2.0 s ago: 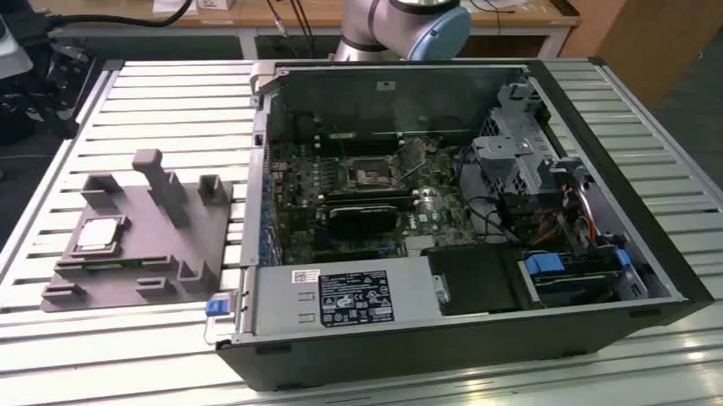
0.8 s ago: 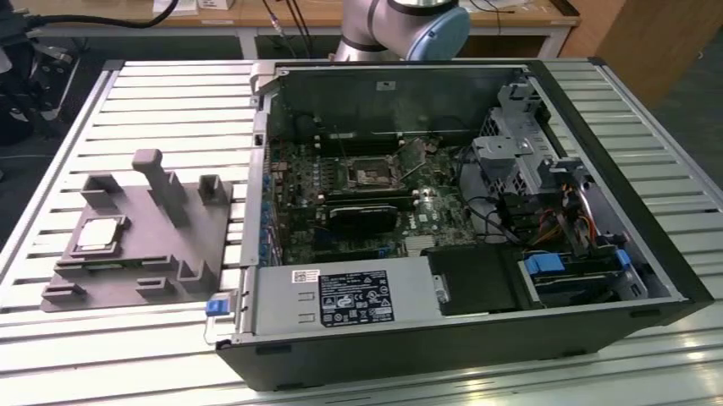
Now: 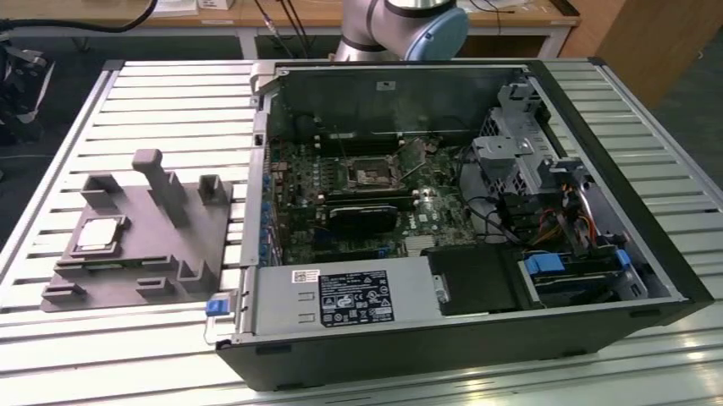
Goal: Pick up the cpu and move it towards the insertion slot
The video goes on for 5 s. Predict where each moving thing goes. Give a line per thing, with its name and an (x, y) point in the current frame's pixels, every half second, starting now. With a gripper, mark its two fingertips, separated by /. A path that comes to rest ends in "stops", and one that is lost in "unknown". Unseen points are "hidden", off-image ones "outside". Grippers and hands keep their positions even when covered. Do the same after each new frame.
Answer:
gripper: (37, 149)/(36, 149) (35, 151)/(35, 151) (36, 153)/(36, 153) (38, 156)/(38, 156) (39, 157)/(38, 157) (41, 159)/(40, 159) (43, 161)/(42, 161) (45, 164)/(44, 164) (46, 166)/(46, 166) stops

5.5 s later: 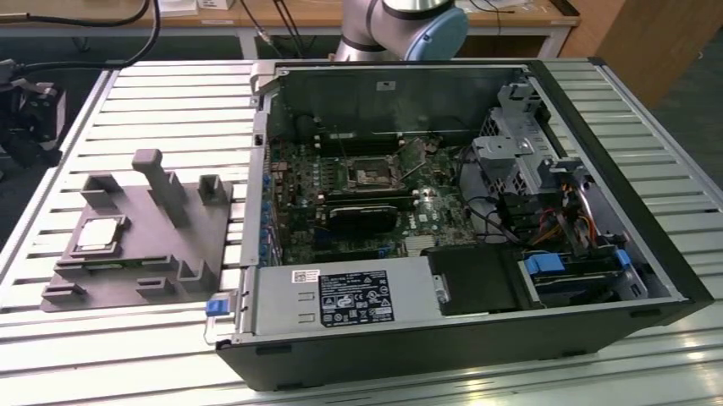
gripper: (56, 173)/(38, 174) (67, 174)/(28, 176) (75, 176)/(21, 180) (81, 180)/(21, 184) (84, 184)/(25, 188) (85, 185)/(26, 190) (87, 188)/(28, 192) (88, 190)/(30, 194) stops

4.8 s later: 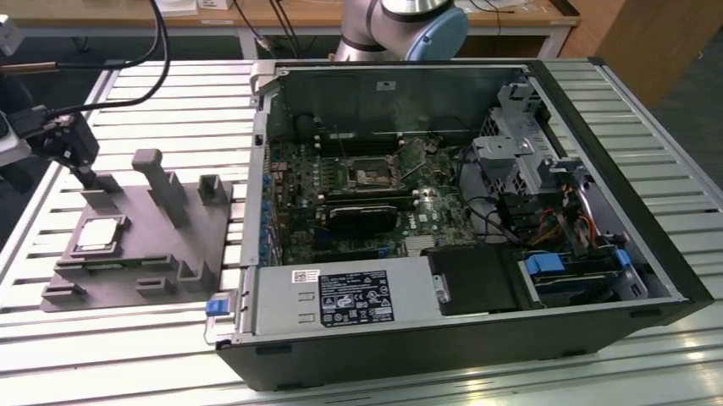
gripper: (91, 193)/(34, 198) (92, 194)/(35, 199) (93, 195)/(36, 200) (94, 196)/(37, 201) (95, 200)/(39, 204) (97, 204)/(41, 208) (99, 206)/(43, 211) (101, 210)/(46, 214) (105, 214)/(51, 218) (108, 218)/(55, 222) (111, 222)/(59, 226)

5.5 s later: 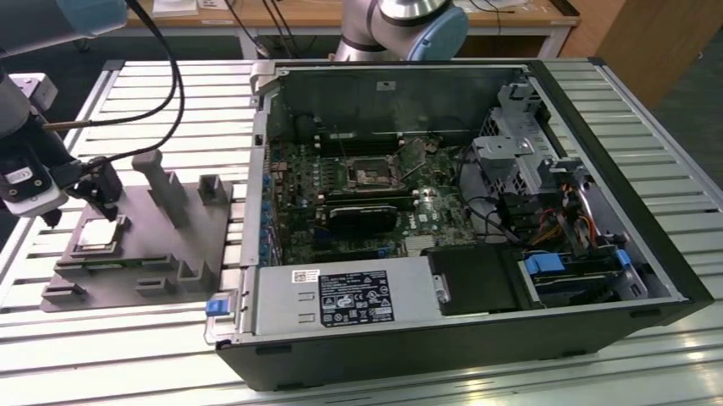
gripper: (114, 225)/(63, 230) (116, 227)/(65, 232) (118, 229)/(67, 234) (120, 232)/(69, 237) (122, 234)/(72, 239) (123, 236)/(73, 241) (123, 237)/(75, 242) stops

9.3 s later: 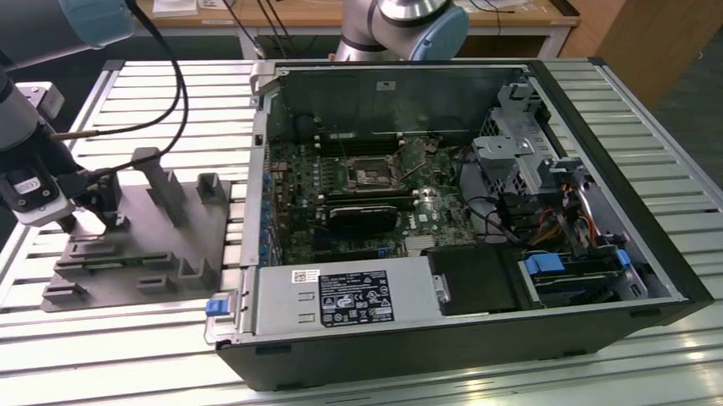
silver square CPU: (88, 222) (86, 220) (84, 218) (81, 215) (79, 212) (76, 209) (73, 206) (70, 202) (67, 199) (64, 195) (61, 192)
gripper: (113, 231)/(78, 234) (111, 229)/(76, 232) (109, 227)/(74, 230) (107, 224)/(71, 227) (105, 222)/(69, 225) (103, 219)/(67, 222) (100, 216)/(64, 219) (98, 212)/(61, 215) (95, 209)/(58, 212) (92, 205)/(54, 208) (89, 201)/(50, 204)

